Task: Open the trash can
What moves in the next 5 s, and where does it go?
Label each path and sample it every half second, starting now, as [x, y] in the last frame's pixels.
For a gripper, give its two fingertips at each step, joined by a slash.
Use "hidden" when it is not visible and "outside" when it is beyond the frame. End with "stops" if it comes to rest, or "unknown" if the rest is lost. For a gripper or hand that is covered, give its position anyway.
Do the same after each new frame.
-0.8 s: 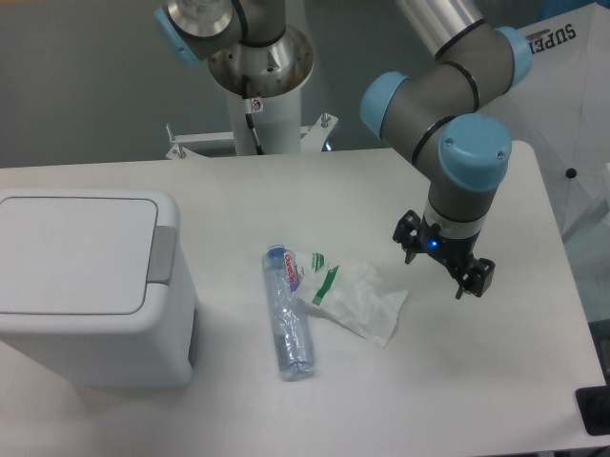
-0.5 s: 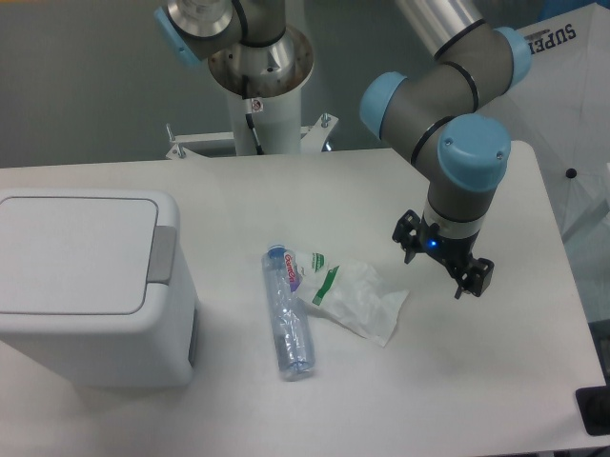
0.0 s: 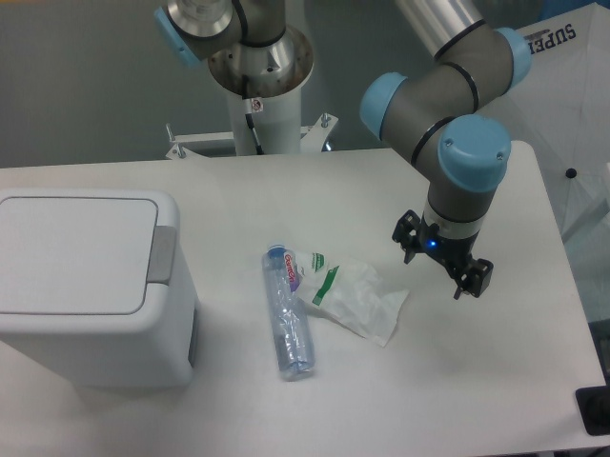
white trash can lid: [74, 255] [74, 255] [74, 255] [74, 255] [74, 255] [74, 255] [74, 255] [74, 255] [51, 248] [6, 233] [6, 233]
gripper: [460, 293]/[413, 261] [443, 282]/[397, 251] [423, 295]/[372, 269] [372, 298]/[312, 279] [335, 303]/[268, 291] [281, 289]/[210, 275] [250, 279]/[178, 262] [244, 279]/[174, 262] [245, 281]/[175, 265] [244, 280]/[174, 263] [321, 307]/[248, 296]

